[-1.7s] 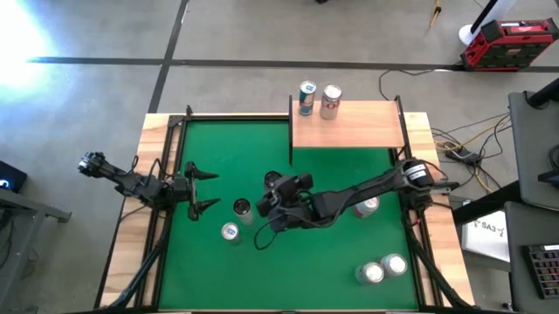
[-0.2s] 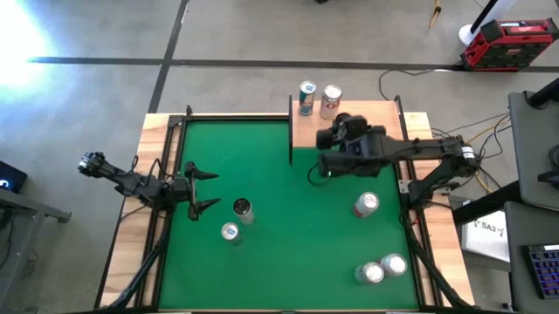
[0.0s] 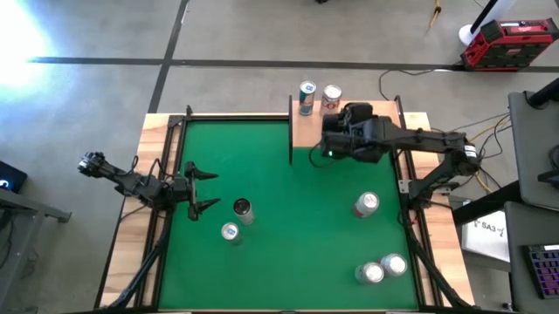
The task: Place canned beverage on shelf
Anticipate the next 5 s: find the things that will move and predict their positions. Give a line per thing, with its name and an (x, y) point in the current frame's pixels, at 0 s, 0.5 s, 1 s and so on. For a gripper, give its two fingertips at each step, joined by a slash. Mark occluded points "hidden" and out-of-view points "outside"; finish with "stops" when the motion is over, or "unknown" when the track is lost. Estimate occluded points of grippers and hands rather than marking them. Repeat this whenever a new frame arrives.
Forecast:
tall silver can with black lid: (346, 122) (351, 110) (352, 108) (351, 109) stops
robot's right gripper: (343, 110)/(359, 111) (347, 99)/(363, 102) (347, 97)/(363, 102) (344, 100)/(362, 105) (340, 107)/(362, 113) (337, 111)/(358, 118) (339, 113)/(360, 121) (338, 113)/(359, 122) (339, 112)/(359, 121) (342, 113)/(355, 119) (342, 114)/(355, 118)

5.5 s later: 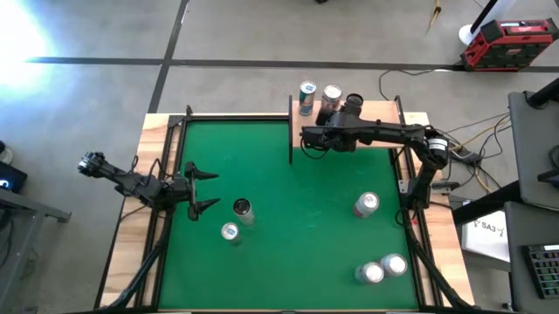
tall silver can with black lid: (349, 113) (350, 113) (350, 113) hidden (350, 116) (351, 115) (352, 116) (352, 116) (349, 118) (343, 121) (340, 122)
robot's right gripper: (342, 114)/(355, 119) (337, 115)/(357, 123) (337, 120)/(358, 126) (339, 108)/(360, 115) (346, 99)/(366, 110) (343, 101)/(362, 112) (345, 102)/(359, 109) (344, 104)/(360, 106) (342, 107)/(358, 107) (334, 112)/(349, 109) (331, 114)/(346, 110)

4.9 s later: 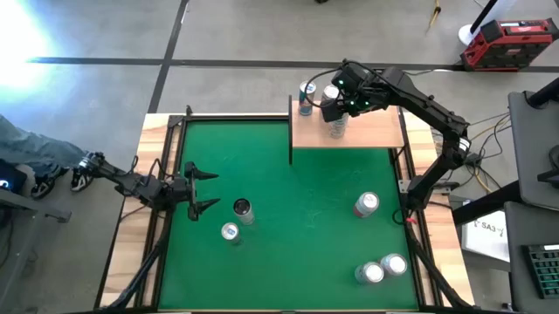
robot's right gripper: (331, 113)/(346, 110) (331, 116)/(353, 112) (331, 114)/(355, 116) (328, 113)/(352, 119) (329, 111)/(353, 118) (331, 111)/(351, 116) (334, 112)/(348, 115) (337, 110)/(350, 113) (344, 102)/(358, 106) (352, 94)/(365, 98) (350, 92)/(364, 96)

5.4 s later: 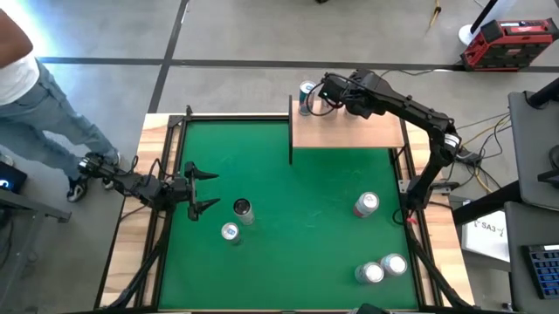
silver and red soda can: (366, 205) (366, 205) (366, 205) (366, 205) (366, 205) (366, 205) (366, 205) (366, 205) (366, 204) (365, 203) (354, 207)
robot's right gripper: (350, 90)/(364, 95) (350, 91)/(364, 95) (349, 91)/(368, 96) (348, 101)/(370, 106) (338, 138)/(360, 139) (343, 167)/(365, 170) (352, 191)/(374, 194) (362, 201)/(384, 207) (358, 202)/(379, 207) (357, 202)/(376, 208) (353, 202)/(369, 203)

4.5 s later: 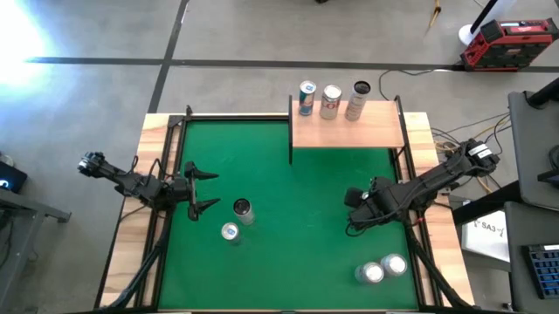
silver and red soda can: (365, 203) (354, 207) (342, 211) (333, 215) (332, 219) (331, 224) (330, 227) (329, 226) stops
robot's right gripper: (357, 202)/(376, 208) (353, 202)/(369, 203) (334, 207)/(347, 196) (331, 227)/(335, 209) (333, 233)/(331, 215) (333, 237)/(326, 219) (333, 238)/(325, 220) (332, 238)/(324, 217) (324, 228)/(326, 206) (326, 236)/(326, 214) (325, 232)/(331, 212)

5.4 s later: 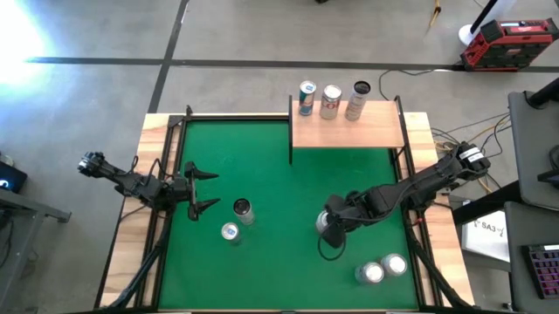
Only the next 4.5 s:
robot's right gripper: (324, 234)/(335, 218) (319, 236)/(336, 228) (314, 224)/(333, 229) (310, 221)/(328, 231) (313, 221)/(330, 228) (314, 227)/(330, 221) (319, 234)/(332, 223) (316, 230)/(333, 227) (313, 228)/(331, 227) (311, 227)/(332, 226)

